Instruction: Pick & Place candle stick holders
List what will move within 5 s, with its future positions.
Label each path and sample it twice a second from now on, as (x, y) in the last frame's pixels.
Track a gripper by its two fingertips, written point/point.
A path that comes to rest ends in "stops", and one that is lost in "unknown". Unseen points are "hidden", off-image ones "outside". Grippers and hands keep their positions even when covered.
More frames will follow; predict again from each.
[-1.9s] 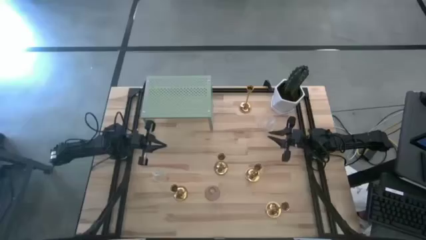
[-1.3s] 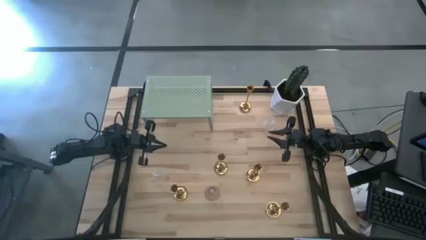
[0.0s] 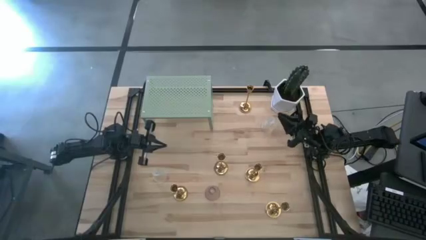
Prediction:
robot's right gripper: (277, 115)/(278, 114) (265, 122)/(265, 120) (251, 146)/(250, 145) (236, 148)/(236, 148) (224, 126)/(224, 126) (242, 93)/(242, 93) (247, 108)/(247, 108) (248, 104)/(249, 103) (243, 100)/(249, 98) (244, 98)/(251, 95) (245, 93)/(249, 91)

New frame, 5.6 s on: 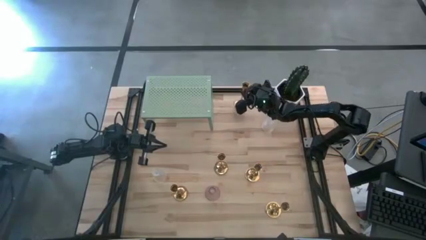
tall brass candlestick: (242, 97) (233, 88) (216, 82) (204, 77) (199, 73) stops
robot's right gripper: (240, 91)/(241, 91) (230, 81)/(230, 81) (212, 76)/(212, 76) (200, 71)/(200, 71) (195, 65)/(195, 65) (195, 62)/(195, 62) (195, 65)/(195, 65) (195, 65)/(195, 64) (196, 65)/(196, 65) (196, 65)/(196, 64) (194, 68)/(197, 61)

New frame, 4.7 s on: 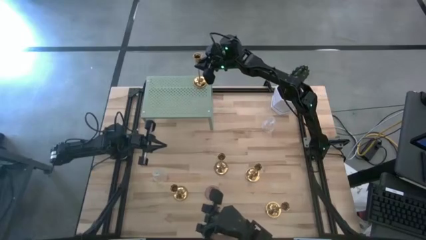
robot's right gripper: (195, 66)/(196, 63) (197, 71)/(200, 62) (219, 81)/(223, 71) (243, 106)/(245, 99) (257, 123)/(261, 116) (267, 131)/(274, 128) (268, 133)/(276, 131) (264, 133)/(271, 131) (264, 130)/(271, 128) (264, 124)/(273, 123) (264, 123)/(271, 122)

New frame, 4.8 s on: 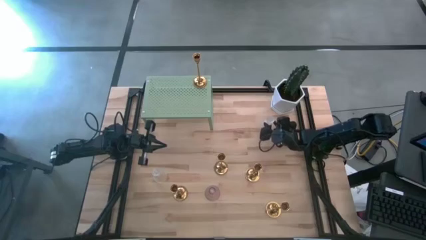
clear glass candle holder: (268, 125) (264, 122) (260, 120) (261, 118) (258, 116) (240, 108) (223, 101) (208, 96) (202, 93) stops
robot's right gripper: (264, 123)/(272, 121) (259, 120)/(267, 119) (254, 119)/(263, 116) (256, 115)/(265, 112) (258, 114)/(262, 113) (248, 103)/(252, 101) (221, 100)/(223, 96) (202, 96)/(204, 91) (197, 92)/(199, 88) stops

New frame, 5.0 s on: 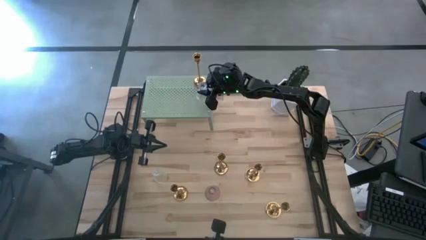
robot's right gripper: (198, 91)/(199, 87) (197, 92)/(199, 85) (197, 89)/(199, 81) (202, 83)/(204, 75) (235, 106)/(237, 100) (255, 128)/(255, 126) (264, 140)/(264, 140) (286, 158)/(286, 158) (300, 189)/(300, 189) (290, 206)/(290, 205) (283, 214)/(284, 206)

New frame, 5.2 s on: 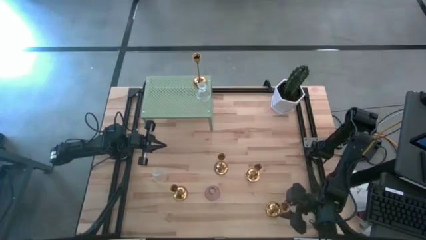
tall brass candlestick: (277, 209) (273, 212) (274, 201) (264, 188) (252, 165) (234, 150) (215, 147) (206, 141) (201, 138) (195, 139) (194, 140)
robot's left gripper: (167, 146)/(167, 147) (167, 146)/(167, 147) (167, 146)/(167, 147) (167, 146)/(167, 147) (167, 146)/(167, 147) (159, 133)/(159, 134) (177, 124)/(176, 131) (196, 127)/(194, 136) (197, 131)/(194, 140) stops
robot's right gripper: (279, 216)/(280, 207) (273, 210)/(274, 207) (275, 196)/(275, 196) (268, 184)/(268, 184) (254, 162)/(254, 162) (236, 142)/(236, 142) (213, 144)/(212, 144) (205, 140)/(205, 140) (200, 132)/(200, 132) (195, 134)/(195, 134) (193, 135)/(193, 135)

